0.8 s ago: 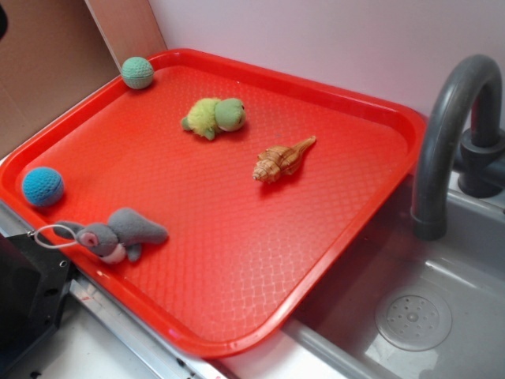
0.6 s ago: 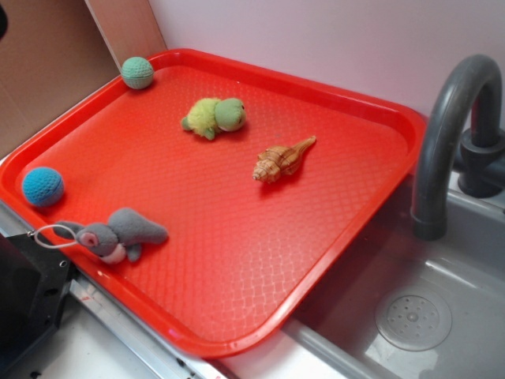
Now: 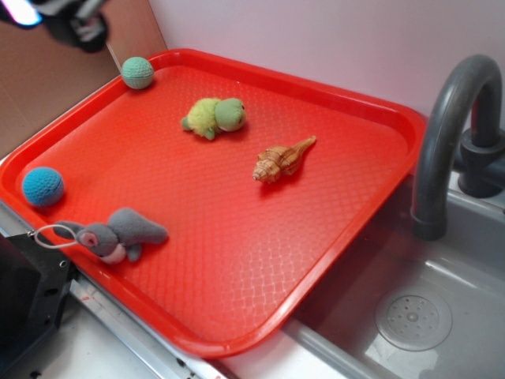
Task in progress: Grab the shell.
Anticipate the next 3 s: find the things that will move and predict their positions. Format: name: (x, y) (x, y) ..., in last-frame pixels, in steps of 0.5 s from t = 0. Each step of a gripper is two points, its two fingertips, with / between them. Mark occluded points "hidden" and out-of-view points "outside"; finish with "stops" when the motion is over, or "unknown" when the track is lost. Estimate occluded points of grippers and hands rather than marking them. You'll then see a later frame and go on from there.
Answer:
tan spiral seashell: (281, 160) (281, 160) (281, 160) (281, 160) (281, 160) (271, 134) (192, 26)
robot's right gripper: (40, 21)/(88, 37) (178, 71)/(226, 84) (249, 118)/(290, 136) (266, 151)/(303, 177) (274, 168)/(305, 194) (266, 159)/(294, 182) (187, 36)/(217, 52)

